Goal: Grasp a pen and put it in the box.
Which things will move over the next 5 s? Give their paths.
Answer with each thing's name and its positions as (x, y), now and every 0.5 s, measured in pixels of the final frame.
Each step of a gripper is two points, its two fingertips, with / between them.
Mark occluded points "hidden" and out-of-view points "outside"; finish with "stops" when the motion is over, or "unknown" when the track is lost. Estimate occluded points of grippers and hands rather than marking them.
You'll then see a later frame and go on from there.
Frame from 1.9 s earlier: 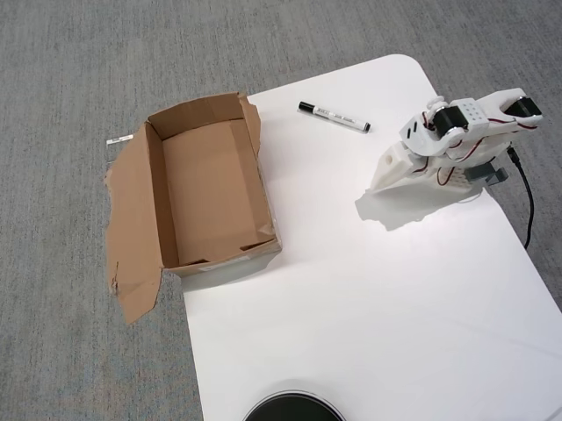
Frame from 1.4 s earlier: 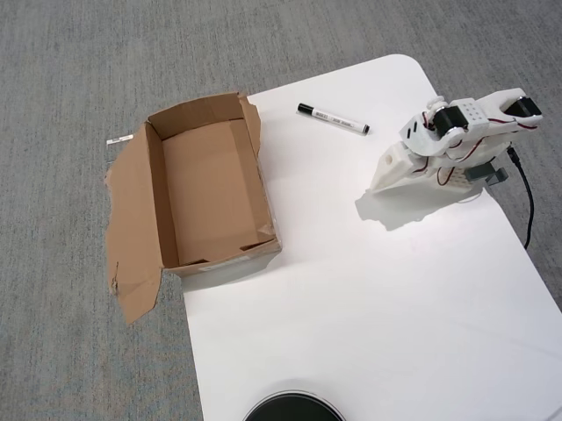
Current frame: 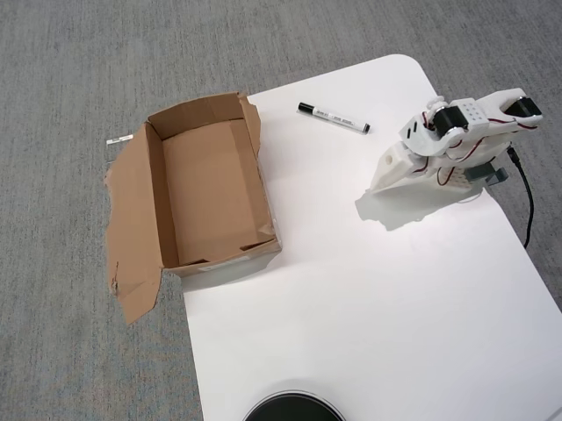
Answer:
gripper: (375, 188)/(375, 188) (375, 188)/(375, 188) (375, 188)/(375, 188) (372, 185)/(372, 185) (367, 175)/(367, 175) (362, 152)/(362, 152) (338, 81)/(338, 81) (334, 36)/(334, 35) (312, 61)/(312, 61) (311, 83)/(311, 82) (315, 100)/(315, 100)

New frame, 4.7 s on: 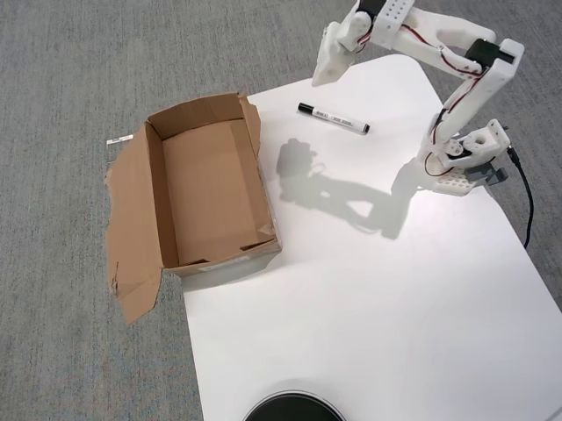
white marker pen with black cap: (334, 118) (334, 118) (334, 118) (334, 118) (334, 118) (334, 118) (334, 118) (329, 111) (325, 104) (318, 91) (307, 68)
gripper: (311, 88)/(311, 87) (319, 103)/(319, 103) (319, 107)/(321, 100) (322, 115)/(325, 105) (326, 122)/(328, 113) (335, 124)/(337, 115) (337, 128)/(340, 119) (338, 127)/(339, 124) (336, 125)/(336, 123) (323, 100)/(324, 98) (311, 80)/(312, 77)

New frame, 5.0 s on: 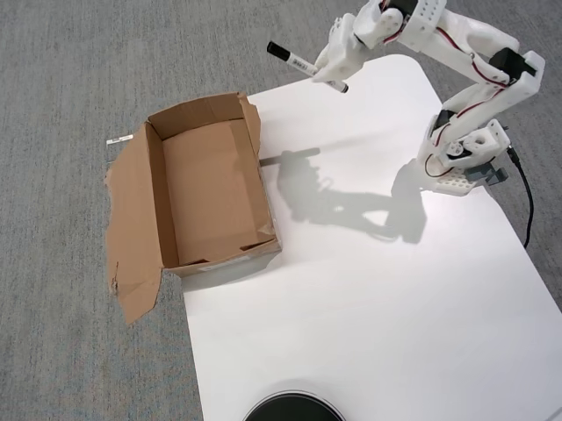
white marker pen with black cap: (307, 68) (286, 63) (270, 79) (238, 95) (208, 111) (203, 133) (205, 139) (209, 153) (212, 167) (215, 178) (216, 177)
gripper: (311, 80)/(312, 77) (290, 79)/(291, 76) (276, 100)/(276, 97) (245, 118)/(246, 115) (208, 128)/(209, 125) (210, 147)/(211, 144) (211, 150)/(212, 147) (222, 161)/(223, 158) (226, 163)/(227, 160) (226, 163)/(228, 155) (215, 139)/(218, 130)

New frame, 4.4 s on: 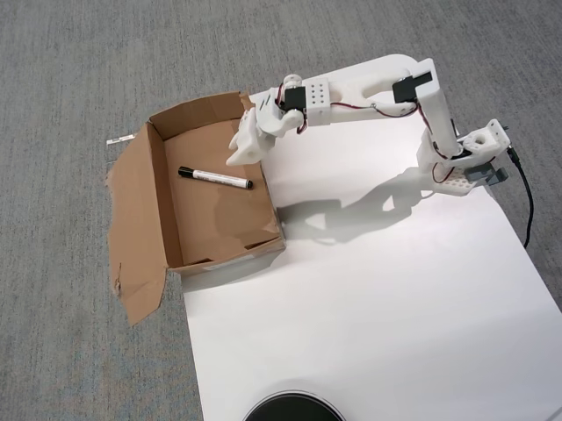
gripper: (226, 163)/(228, 155) (218, 147)/(220, 139) (211, 106)/(214, 97) (258, 90)/(261, 82) (312, 114)/(317, 110) (338, 125)/(346, 125) (363, 140)/(369, 140) (354, 150)/(360, 150) (348, 175)/(353, 174) (353, 187)/(359, 186) (371, 187)/(378, 186)

